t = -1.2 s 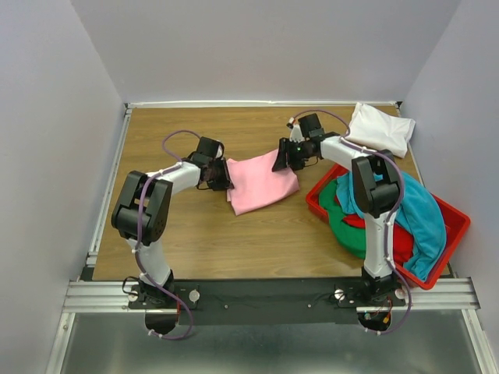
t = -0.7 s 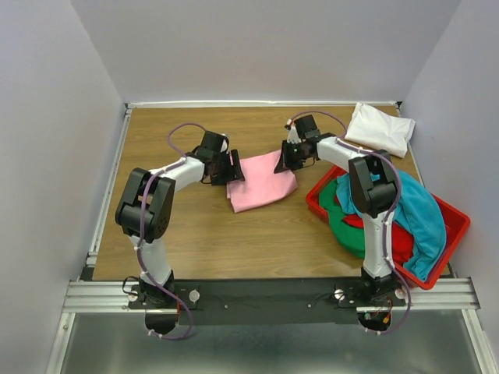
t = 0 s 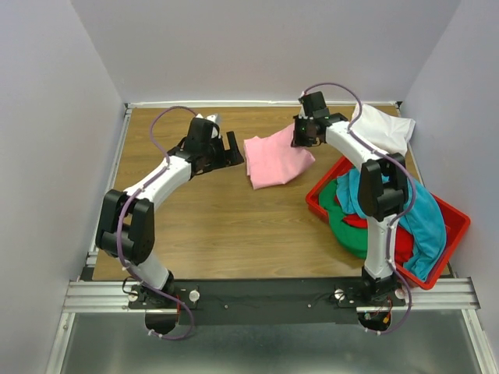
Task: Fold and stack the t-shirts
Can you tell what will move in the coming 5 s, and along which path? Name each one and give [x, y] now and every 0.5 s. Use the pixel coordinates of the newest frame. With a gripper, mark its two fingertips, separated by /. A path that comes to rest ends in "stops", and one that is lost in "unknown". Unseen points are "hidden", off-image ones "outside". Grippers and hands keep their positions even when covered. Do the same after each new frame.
folded pink t-shirt: [277, 159] [307, 138] [336, 129] [360, 120] [367, 114] [375, 114] [382, 123] [384, 129] stops
robot's left gripper: [222, 165]/[242, 160] [209, 185]/[230, 180] [202, 190]/[223, 184] [200, 191]/[222, 184] [199, 197]/[220, 190] [198, 196]/[220, 189] [196, 201]/[218, 194] [194, 202]/[216, 194] [190, 197]/[213, 190] [183, 185]/[207, 180] [178, 178]/[203, 173]
robot's right gripper: [294, 145]/[294, 145] [320, 124]/[320, 124] [352, 112]/[352, 112] [374, 101]/[374, 101] [384, 101]/[384, 101] [394, 103]/[394, 103] [403, 107]/[404, 108] [404, 123]/[423, 130] [390, 114]/[414, 124] [332, 139]/[357, 146] [309, 164]/[333, 167]

